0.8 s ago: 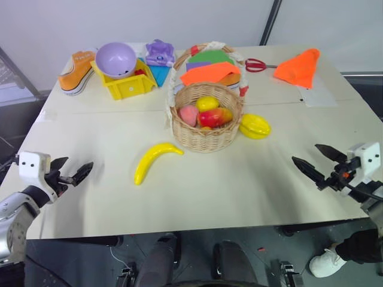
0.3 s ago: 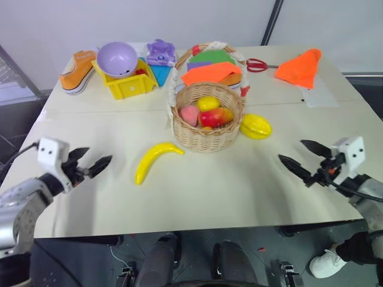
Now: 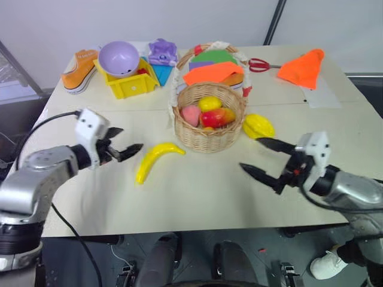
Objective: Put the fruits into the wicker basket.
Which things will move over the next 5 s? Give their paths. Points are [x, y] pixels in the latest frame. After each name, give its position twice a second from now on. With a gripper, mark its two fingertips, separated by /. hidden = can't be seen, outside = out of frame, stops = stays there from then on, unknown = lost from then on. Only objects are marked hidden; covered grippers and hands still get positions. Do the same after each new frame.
yellow banana: [153, 157] [153, 157] [141, 152] [205, 90] [208, 117] [207, 117] [208, 117] [206, 117] [203, 117] stops
yellow starfruit: [256, 126] [256, 126] [256, 126] [256, 126] [256, 126] [256, 126] [271, 130] [223, 110] [219, 108] [222, 108] [224, 108]
left gripper: [124, 129]/[144, 144] [147, 149]/[161, 167] [135, 148]/[147, 157] [191, 88]/[205, 99] [196, 97]/[215, 103] [192, 112]/[205, 136] [189, 117]/[202, 142] [167, 114]/[182, 135] [167, 115]/[183, 135] [172, 114]/[188, 135] [177, 114]/[192, 134]
right gripper: [256, 139]/[239, 163] [226, 148]/[213, 179] [226, 142]/[211, 172] [256, 127]/[238, 154] [273, 126]/[251, 146] [266, 117]/[248, 135] [280, 123]/[267, 136] [232, 100]/[219, 115] [229, 82]/[208, 109] [242, 80]/[221, 103] [255, 82]/[236, 96]

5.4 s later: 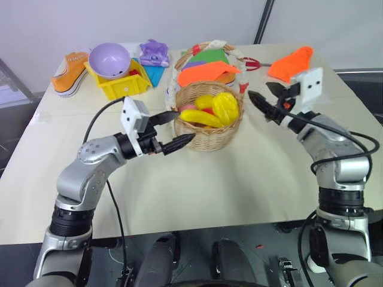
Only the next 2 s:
yellow banana: [202, 117] [205, 114] [260, 94] [298, 97] [304, 99]
yellow starfruit: [226, 108] [229, 106] [292, 99] [328, 109] [333, 112]
wicker basket: [209, 109] [212, 106] [276, 91] [317, 99] [323, 102]
yellow lemon: [205, 103] [209, 103] [276, 91] [318, 100] [325, 103]
red-yellow mango: [214, 115] [217, 114] [278, 102] [316, 109] [321, 111]
left gripper: [181, 113]/[196, 134] [181, 114]/[197, 134] [185, 115]/[201, 135] [190, 112]/[205, 134] [151, 130]/[168, 144]
right gripper: [266, 83]/[248, 90] [249, 83]/[242, 86] [316, 88]/[309, 95] [350, 97]/[344, 101] [317, 123]/[300, 133]

